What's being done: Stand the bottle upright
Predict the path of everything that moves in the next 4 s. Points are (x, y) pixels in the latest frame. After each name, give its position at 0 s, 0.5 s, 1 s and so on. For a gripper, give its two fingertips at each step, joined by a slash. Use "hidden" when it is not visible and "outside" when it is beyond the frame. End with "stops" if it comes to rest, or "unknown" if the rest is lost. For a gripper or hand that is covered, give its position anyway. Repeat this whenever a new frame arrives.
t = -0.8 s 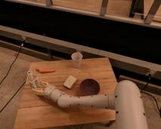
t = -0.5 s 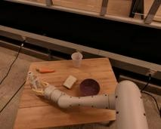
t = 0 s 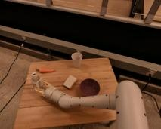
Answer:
robot's right gripper: (33, 92)/(44, 81) (33, 92)/(44, 81) (37, 95)/(46, 83) (41, 95)/(50, 82) (47, 93)/(53, 76) (56, 94)/(59, 75) (62, 97)/(64, 78) stops

